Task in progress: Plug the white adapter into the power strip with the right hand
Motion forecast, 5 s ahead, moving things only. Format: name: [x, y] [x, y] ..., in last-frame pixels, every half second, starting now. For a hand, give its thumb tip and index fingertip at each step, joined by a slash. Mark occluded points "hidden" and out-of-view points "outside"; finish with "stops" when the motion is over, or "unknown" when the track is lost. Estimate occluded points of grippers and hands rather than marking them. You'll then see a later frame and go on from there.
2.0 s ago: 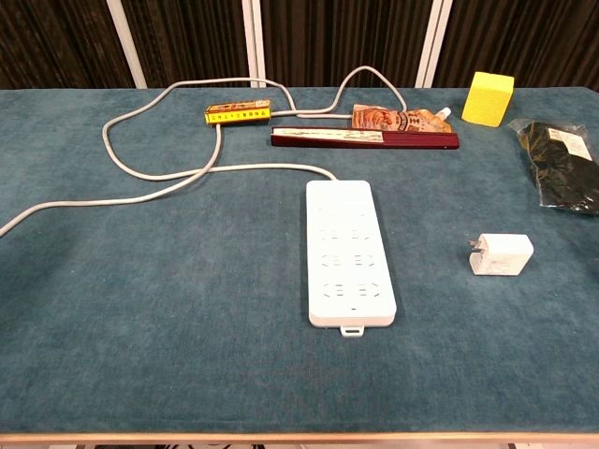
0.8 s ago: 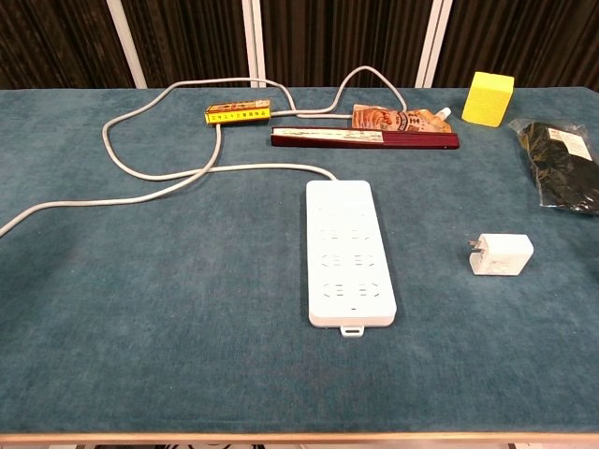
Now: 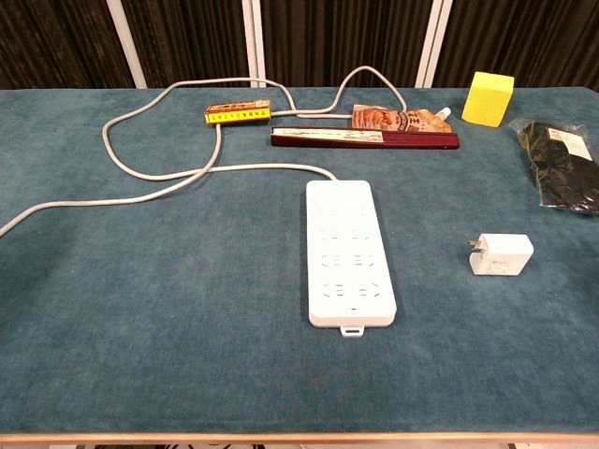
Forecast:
white adapter: [501, 254] [501, 254] [501, 254] [501, 254] [500, 254] [494, 252] [478, 249] [468, 249] stops
right robot hand: outside [597, 309]/[577, 238] [591, 311]/[553, 241] [583, 315]/[539, 245] [573, 314]/[532, 244] [565, 309]/[522, 240] [552, 308]/[506, 238] [543, 281]/[497, 205] [530, 250]/[492, 165] [491, 259]/[469, 202] [483, 267]/[469, 227]

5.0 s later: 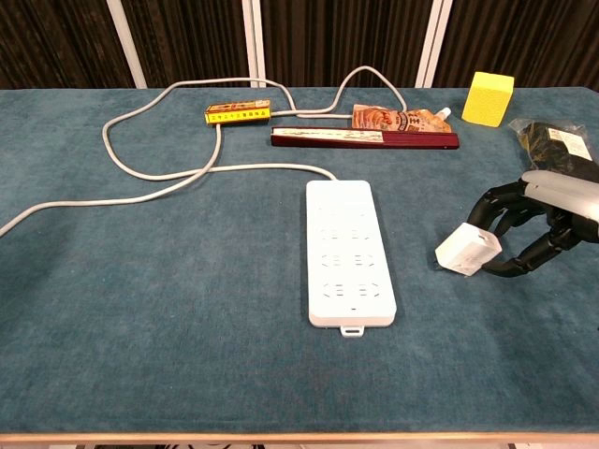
white adapter: [468, 249] [468, 249] [467, 248] [464, 244] [456, 215] [430, 188] [393, 193] [375, 199] [374, 204] [373, 210] [373, 210]
right robot hand: [483, 267]/[469, 227] [476, 260]/[466, 227] [469, 254]/[463, 225] [465, 254]/[460, 221] [458, 225]/[450, 192] [432, 195]/[419, 163] [392, 199]/[384, 168] [372, 206]/[366, 173] [370, 211]/[365, 179] [371, 216]/[365, 185] [372, 217]/[366, 186]

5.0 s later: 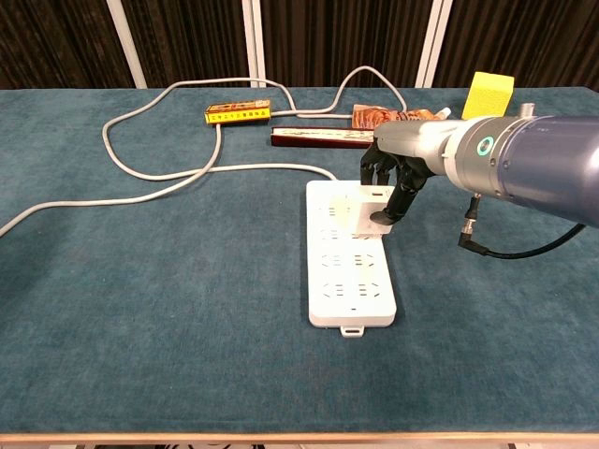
white adapter: [373, 210] [373, 213] [367, 217] [364, 217] [361, 218] [360, 219] [366, 223] [370, 226] stops
white power strip: [348, 254] [348, 254] [345, 256] [343, 257] [341, 258] [340, 258] [340, 262] stops
right robot hand: [372, 217]/[366, 186] [373, 221]/[366, 189] [364, 224]/[357, 192] [359, 226]/[352, 193] [356, 228]/[349, 194] [355, 231]/[348, 195] [364, 245]/[351, 199] [378, 256]/[348, 189] [415, 215]/[377, 139] [443, 246]/[394, 173] [425, 261]/[382, 193]

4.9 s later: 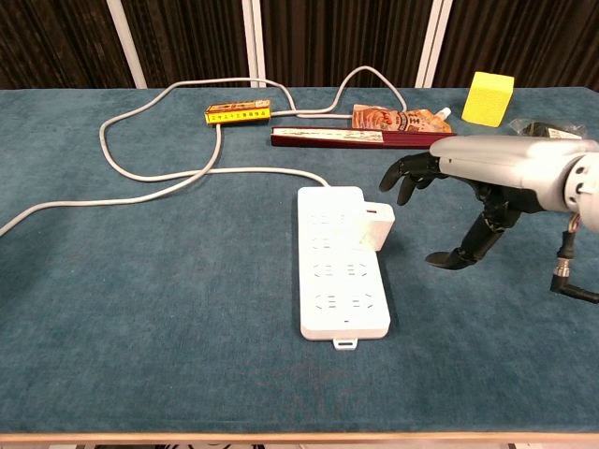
right robot hand: [428, 259]/[384, 189] [416, 267]/[375, 210] [403, 262]/[366, 205] [396, 259]/[363, 208] [392, 259]/[362, 213] [382, 262]/[354, 215] [373, 261]/[346, 215] [373, 250]/[347, 204] [417, 157]/[393, 99] outside outside

